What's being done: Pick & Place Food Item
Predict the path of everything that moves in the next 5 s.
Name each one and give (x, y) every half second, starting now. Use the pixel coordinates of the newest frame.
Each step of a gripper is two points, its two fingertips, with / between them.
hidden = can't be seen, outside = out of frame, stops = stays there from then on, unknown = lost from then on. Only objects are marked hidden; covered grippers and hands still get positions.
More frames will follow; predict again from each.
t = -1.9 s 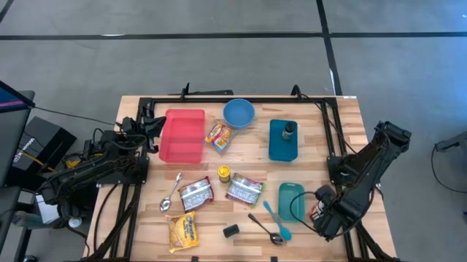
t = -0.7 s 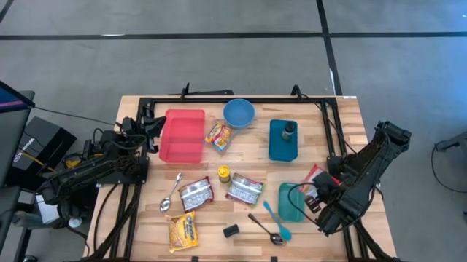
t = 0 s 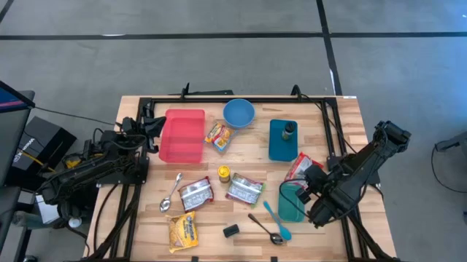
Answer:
red and silver snack bag: (304, 170) (295, 159) (285, 148) (276, 138) (260, 127) (249, 113) (244, 107) (239, 108) (235, 109) (232, 113) (231, 117)
robot's left gripper: (166, 117)/(166, 117) (166, 117)/(166, 117) (166, 117)/(166, 117) (167, 118)/(167, 118) (168, 118)/(168, 118) (171, 118)/(171, 118) (184, 120)/(184, 120) (201, 122)/(201, 122) (212, 127)/(212, 129) (213, 122)/(215, 131) (215, 123)/(217, 132)
robot's right gripper: (307, 173)/(307, 173) (298, 160)/(298, 160) (293, 143)/(293, 143) (281, 137)/(281, 137) (260, 132)/(260, 132) (256, 113)/(256, 113) (251, 107)/(251, 107) (243, 112)/(243, 112) (239, 114)/(239, 114) (237, 117)/(237, 117) (235, 121)/(235, 121)

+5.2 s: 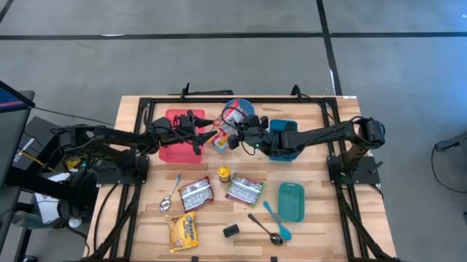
red and silver snack bag: (231, 118) (230, 120) (229, 122) (229, 122) (229, 124) (228, 125) (228, 125) (228, 125) (228, 125) (225, 125) (219, 121)
robot's right gripper: (235, 123)/(235, 123) (233, 125)/(233, 125) (233, 127)/(233, 127) (235, 124)/(235, 124) (233, 128)/(233, 128) (232, 129)/(232, 129) (233, 129)/(233, 129) (233, 129)/(233, 129) (233, 129)/(233, 129) (232, 132)/(236, 128) (239, 133)/(244, 129)

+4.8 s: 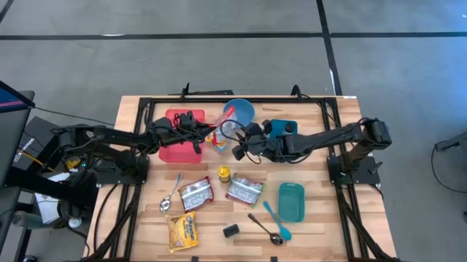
red and silver snack bag: (223, 124) (212, 117) (200, 111) (189, 104) (186, 107) (184, 110) (178, 112) (178, 116) stops
robot's left gripper: (216, 126)/(216, 126) (212, 123)/(212, 123) (196, 112)/(196, 112) (185, 106)/(185, 106) (176, 108)/(176, 109) (175, 110)/(175, 110) (168, 113)/(168, 113) (168, 116)/(168, 116) (165, 113)/(165, 113) (167, 115)/(167, 115) (169, 119)/(171, 120)
robot's right gripper: (236, 132)/(241, 129) (247, 133)/(251, 129) stops

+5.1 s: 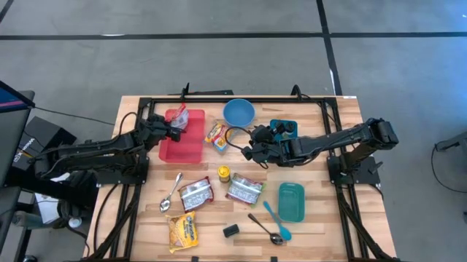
robot's left gripper: (169, 120)/(171, 121) (169, 121)/(175, 123) (165, 119)/(173, 121) (166, 118)/(174, 121) (170, 117)/(177, 120) (185, 124)/(189, 129) (188, 127)/(190, 131) (190, 128)/(192, 132) (192, 130)/(194, 134) (204, 147)/(205, 153) (217, 158)/(217, 164)
robot's right gripper: (249, 131)/(254, 127) (249, 131)/(254, 127) (249, 131)/(254, 127) (249, 131)/(254, 127) (249, 131)/(254, 127) (250, 131)/(255, 127) (250, 140)/(253, 136) (243, 158)/(245, 152) (244, 163)/(246, 157) (246, 155)/(248, 150) (248, 152)/(251, 147)

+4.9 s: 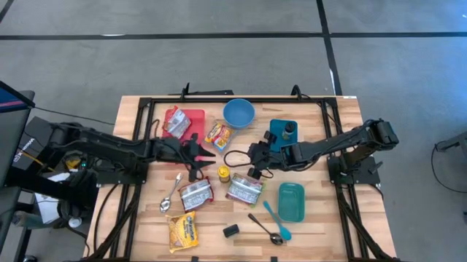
robot's left gripper: (216, 156)/(216, 162) (220, 164)/(220, 170) (220, 165)/(220, 171) (218, 159)/(218, 174) (213, 159)/(215, 176) (215, 163)/(217, 179) (218, 166)/(220, 183) (220, 167)/(221, 184) (221, 168)/(222, 185) (222, 166)/(225, 183) (225, 169)/(227, 185)

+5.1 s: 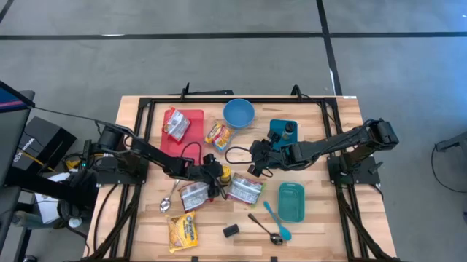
spice jar with yellow lid: (225, 174) (225, 174) (225, 174) (225, 173) (225, 173) (225, 172) (224, 170) (224, 168) (223, 156) (222, 149) (222, 149)
robot's left gripper: (224, 169)/(227, 186) (225, 168)/(228, 185) (226, 170)/(228, 183) (226, 172)/(228, 181) (226, 172)/(228, 181) (226, 172)/(228, 181) (227, 171)/(229, 180) (227, 167)/(229, 177) (226, 153)/(228, 162) stops
robot's right gripper: (249, 151)/(252, 146) (249, 151)/(252, 146) (249, 151)/(252, 146) (249, 151)/(252, 146) (249, 151)/(252, 146) (249, 151)/(252, 146) (249, 150)/(252, 145) (248, 150)/(251, 145) (248, 149)/(251, 144) (244, 142)/(247, 138) (245, 143)/(248, 139)

